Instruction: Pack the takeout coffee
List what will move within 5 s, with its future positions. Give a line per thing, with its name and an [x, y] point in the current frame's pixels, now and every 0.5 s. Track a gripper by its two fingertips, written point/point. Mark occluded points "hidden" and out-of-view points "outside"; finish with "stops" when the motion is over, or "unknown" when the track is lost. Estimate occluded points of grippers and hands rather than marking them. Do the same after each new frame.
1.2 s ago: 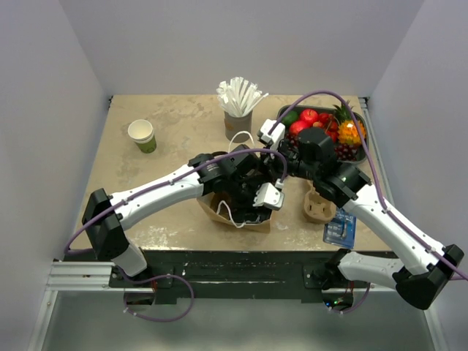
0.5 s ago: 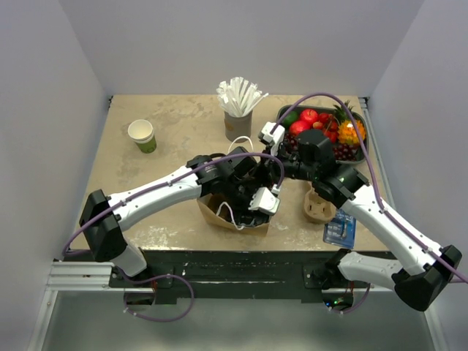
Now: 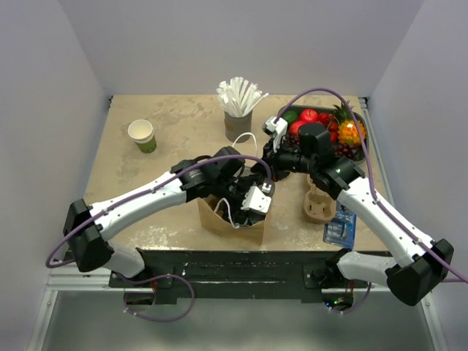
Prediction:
brown paper bag with white handles: [235, 203] [237, 201] [238, 197] [238, 194] [237, 191] [237, 190] [238, 194] [238, 195] [237, 183] [243, 181] [242, 181]
coffee cup with black lid: hidden [253, 211] [253, 206] [253, 204] [253, 202] [252, 202] [250, 203] [250, 202] [253, 195] [259, 191] [258, 191]
robot's left gripper: [257, 197]/[247, 224] [263, 179]/[257, 210] [234, 131]/[243, 166] [195, 139]/[214, 157] [208, 166]/[211, 169] [211, 166]/[211, 166] [213, 172]/[213, 172] [215, 175]/[215, 175] [214, 165]/[214, 165] [216, 148]/[225, 160] [201, 117]/[215, 136]
robot's right gripper: [252, 168]/[252, 168] [252, 168]/[252, 168] [252, 164]/[252, 164] [252, 163]/[252, 162] [249, 159]/[250, 159] [250, 171]/[251, 170] [252, 179]/[252, 178] [247, 177]/[247, 176] [244, 157]/[244, 157] [248, 147]/[258, 138] [244, 106]/[251, 99]

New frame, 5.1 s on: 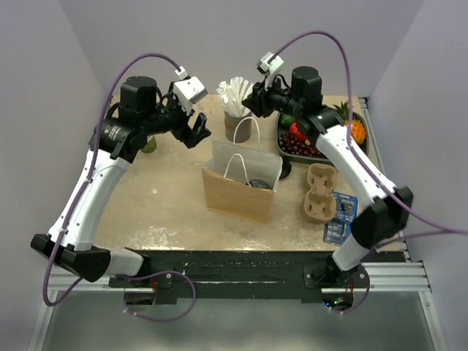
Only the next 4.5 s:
white paper-wrapped straw: [252, 108] [252, 108] [252, 108] [252, 107] [257, 107] [267, 106] [266, 120] [264, 127] [263, 152] [259, 183]
robot's left gripper: [194, 112]/[210, 132] [170, 109]/[189, 127] [167, 111]/[187, 128] [168, 113]/[187, 130] [171, 113]/[190, 130] [180, 105]/[198, 121] [180, 104]/[199, 120] [180, 104]/[198, 120] [180, 104]/[198, 120] [170, 91]/[193, 107]
robot's right gripper: [243, 102]/[248, 97] [264, 87]/[267, 85] [260, 92]/[268, 91] [261, 93]/[261, 93] [277, 63]/[277, 63] [292, 83]/[292, 83] [287, 117]/[287, 117] [290, 103]/[290, 103] [274, 130]/[282, 119] [288, 67]/[318, 56]

